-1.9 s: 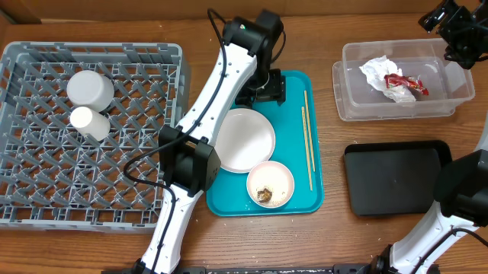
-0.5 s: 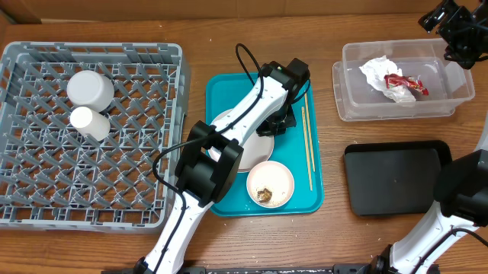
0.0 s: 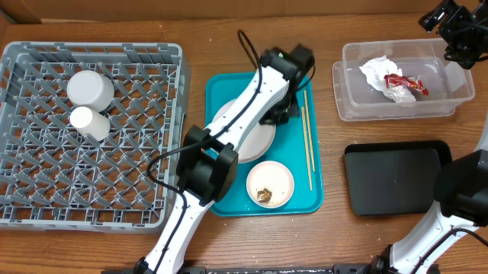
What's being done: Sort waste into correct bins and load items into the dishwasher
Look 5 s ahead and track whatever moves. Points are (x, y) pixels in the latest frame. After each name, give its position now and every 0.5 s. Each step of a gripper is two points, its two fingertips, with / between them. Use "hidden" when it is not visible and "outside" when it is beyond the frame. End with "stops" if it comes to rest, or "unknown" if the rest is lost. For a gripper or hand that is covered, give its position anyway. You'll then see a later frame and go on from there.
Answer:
white plate: (244, 130) (234, 77) (188, 47) (147, 30) (135, 33) (144, 45) (165, 54) (170, 56) (175, 57) (169, 60) (167, 70)
robot's left gripper: (275, 120)/(275, 120) (265, 73)/(266, 73) (207, 45)/(207, 45) (158, 24)/(158, 24) (146, 36)/(146, 36) (147, 33)/(147, 33) (161, 44)/(161, 44) (158, 47)/(158, 47) (177, 48)/(177, 48) (171, 51)/(171, 51) (167, 53)/(167, 52)

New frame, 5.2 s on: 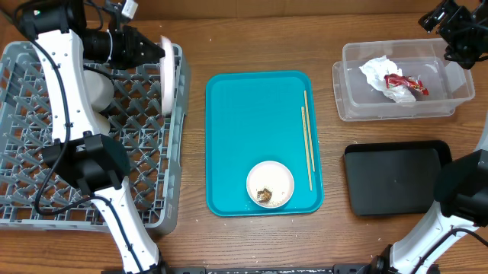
white plate: (167, 75) (169, 94) stops
robot's left gripper: (164, 54)/(165, 53) (160, 55)/(164, 52) (145, 43)/(169, 41) (257, 73)/(279, 78) (275, 101)/(296, 99) (281, 108)/(294, 105) (294, 116)/(306, 114) (300, 117)/(312, 115) (299, 127)/(310, 126) (299, 127)/(308, 127) (295, 116)/(306, 115)

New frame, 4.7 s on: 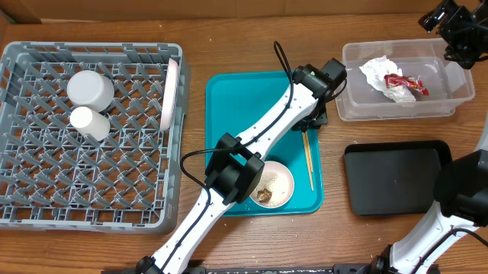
wooden chopstick: (306, 149) (307, 149) (305, 150) (304, 150) (299, 152) (291, 122) (204, 96) (116, 95) (130, 99) (144, 105) (155, 123)
robot's left gripper: (298, 126)/(306, 125) (291, 121)/(302, 119) (293, 128)/(304, 126) (297, 127)/(300, 127) (295, 129)/(296, 129) (290, 83)/(290, 83) (196, 49)/(196, 49) (120, 51)/(120, 51) (141, 71)/(141, 71) (144, 77)/(144, 77) (141, 78)/(142, 78)

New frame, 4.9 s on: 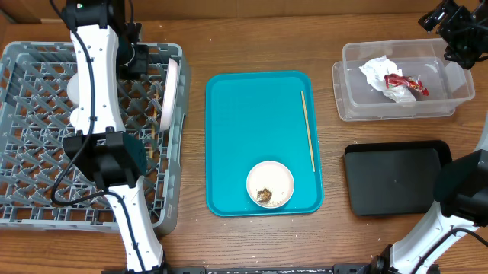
wooden chopstick: (308, 131) (308, 131) (308, 131) (308, 131) (308, 131) (308, 131) (308, 131) (306, 128) (300, 119) (294, 111) (247, 95)
robot's left gripper: (136, 79)/(141, 79) (144, 70)/(149, 70) (158, 41)/(192, 29) (259, 73)/(290, 65) (298, 95)/(321, 88) (294, 99)/(313, 93) (290, 108)/(309, 103) (289, 111)/(307, 107) (292, 110)/(301, 108) (295, 107)/(295, 107) (274, 32)/(274, 32)

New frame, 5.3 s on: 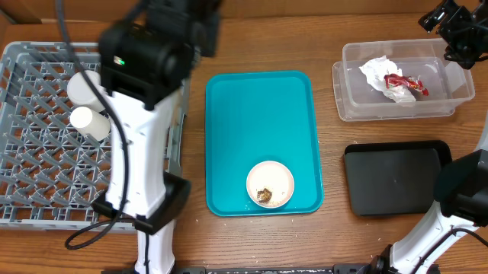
wooden chopstick: (181, 78) (128, 87) (128, 100) (137, 109) (140, 119) (142, 130) (143, 135) stops
robot's left gripper: (184, 20)/(184, 20) (122, 44)/(122, 44) (129, 68)/(129, 68) (143, 76)/(144, 76) (140, 76)/(146, 76) (132, 66)/(137, 65) (119, 52)/(162, 41) (164, 83)/(210, 85) (246, 119)/(280, 129) (254, 110)/(285, 120) (91, 40)/(144, 29)

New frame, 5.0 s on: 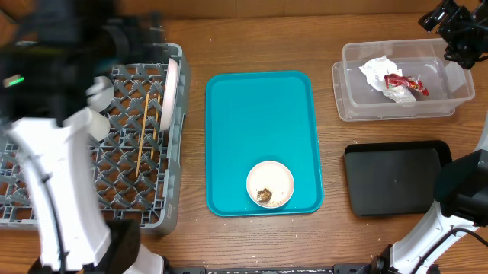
small white bowl with food scraps: (270, 184) (270, 184) (270, 184) (270, 184) (270, 184) (270, 184) (270, 184) (267, 165) (307, 144) (379, 129) (392, 143)
robot's left gripper: (91, 40)/(144, 29) (15, 93)/(59, 61) stops
robot's right gripper: (421, 21)/(448, 47) (412, 19)/(435, 46) (290, 91)/(325, 100) (247, 151)/(271, 149) (240, 200)/(260, 188) (245, 207)/(260, 193) (258, 204)/(261, 201) (250, 185)/(250, 185) (288, 139)/(288, 139) (362, 114)/(362, 114) (383, 124)/(383, 124)

